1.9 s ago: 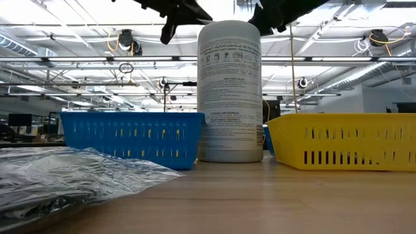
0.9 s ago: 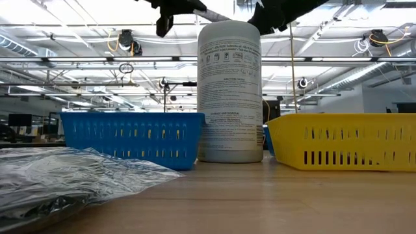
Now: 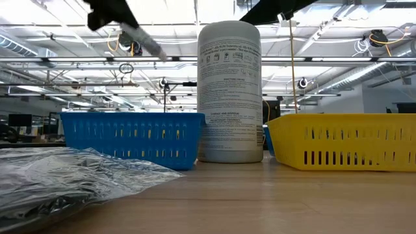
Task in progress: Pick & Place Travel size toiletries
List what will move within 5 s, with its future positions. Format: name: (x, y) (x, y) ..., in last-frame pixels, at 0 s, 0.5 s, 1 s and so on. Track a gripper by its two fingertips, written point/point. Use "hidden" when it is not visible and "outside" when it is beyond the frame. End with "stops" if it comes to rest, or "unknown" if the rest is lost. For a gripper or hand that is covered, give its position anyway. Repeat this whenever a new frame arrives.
small white toiletry tube: (144, 41) (140, 96) (144, 108) hidden hidden hidden hidden hidden hidden hidden hidden
robot's left gripper: (138, 28)/(138, 28) (136, 83)/(136, 83) (138, 95)/(138, 94) (139, 96)/(141, 91) (145, 98)/(153, 93) (158, 121)/(165, 119) (164, 137)/(171, 137) (165, 143)/(172, 144) (165, 150)/(171, 150) (164, 149)/(166, 149) (165, 103)/(167, 102)

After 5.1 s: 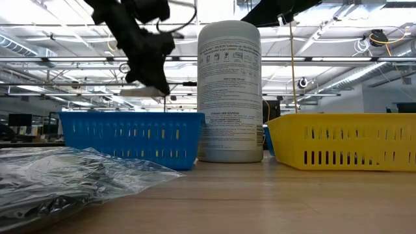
small white toiletry tube: (142, 92) (141, 80) (141, 78) (142, 78) hidden hidden hidden hidden hidden hidden hidden
robot's left gripper: (167, 95)/(168, 94) (172, 79)/(173, 77) (173, 78)/(174, 76) (173, 78)/(174, 76) (173, 82)/(176, 75) (166, 96)/(169, 98) (172, 106)/(174, 108) (178, 92)/(181, 92) (180, 117)/(174, 121) (197, 111)/(189, 116) (203, 113)/(194, 118)

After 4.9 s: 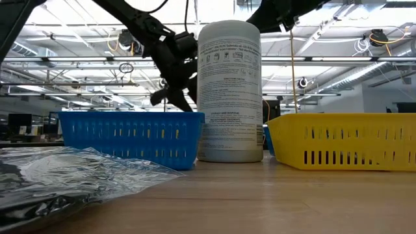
white and yellow toiletry tube: hidden hidden hidden hidden hidden hidden hidden hidden (181, 75) (161, 68) (148, 83)
robot's left gripper: (203, 110)/(194, 115) (206, 125)/(196, 130) (210, 139)/(199, 144) (214, 135)/(204, 141) (211, 143)/(199, 149) (215, 150)/(203, 156) (209, 155)/(206, 156) (209, 127)/(207, 128) (195, 64)/(194, 65) (181, 57)/(181, 56) (173, 73)/(173, 72)
robot's right gripper: (240, 34)/(243, 36) (239, 35)/(243, 37) (240, 37)/(243, 39) (241, 40)/(244, 41) (241, 41)/(245, 43) (242, 44)/(246, 45) (242, 44)/(246, 46) (243, 45)/(246, 46) (242, 48)/(246, 49) stops

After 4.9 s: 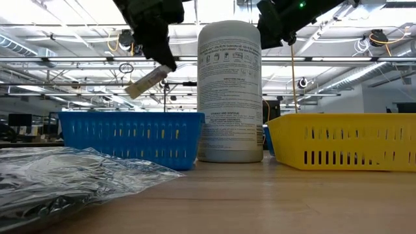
white and yellow toiletry tube: (148, 81) (146, 92) hidden hidden hidden hidden hidden hidden hidden hidden hidden
robot's left gripper: (175, 70)/(175, 68) (174, 78)/(174, 78) (174, 81)/(175, 79) (174, 82)/(175, 79) (178, 79)/(179, 76) (176, 80)/(179, 76) (176, 77)/(180, 72) (176, 77)/(180, 72) (175, 76)/(180, 70) (178, 74)/(182, 69) (180, 72)/(184, 67)
robot's right gripper: (243, 51)/(247, 52) (243, 51)/(247, 52) (243, 51)/(247, 52) (244, 57)/(249, 59) (252, 76)/(254, 79) (256, 84)/(259, 88) (250, 101)/(253, 105) (254, 117)/(250, 116) (245, 139)/(240, 135) (248, 144)/(242, 140) (247, 148)/(241, 143)

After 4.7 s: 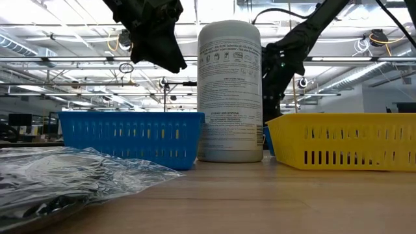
dark toiletry bottle: hidden hidden hidden hidden hidden hidden (291, 67) (334, 48) (371, 37) (369, 54) (355, 66)
robot's left gripper: (180, 72)/(184, 67) (180, 72)/(184, 67) (180, 72)/(184, 67) (180, 72)/(184, 66) (180, 72)/(184, 66) (180, 72)/(185, 66) (187, 65)/(192, 58) (191, 47)/(196, 38) (194, 22)/(198, 9) (192, 18)/(196, 5) (192, 19)/(196, 6)
robot's right gripper: (247, 146)/(241, 141) (246, 147)/(240, 143) (242, 151)/(236, 146) (235, 156)/(234, 155) (234, 134)/(234, 134) (252, 98)/(251, 97) (289, 71)/(288, 70) (333, 51)/(332, 50) (366, 36)/(363, 36) (367, 60)/(356, 59) (352, 78)/(343, 77)

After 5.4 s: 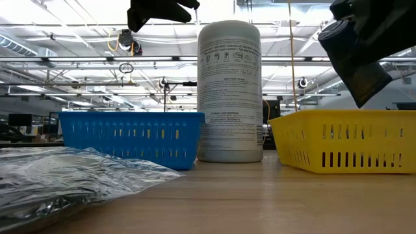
dark toiletry bottle: (355, 63) (328, 104) (320, 135) stops
robot's right gripper: (349, 69)/(340, 69) (343, 68)/(325, 66) (345, 68)/(322, 66) outside/(396, 56) outside outside outside outside outside outside outside

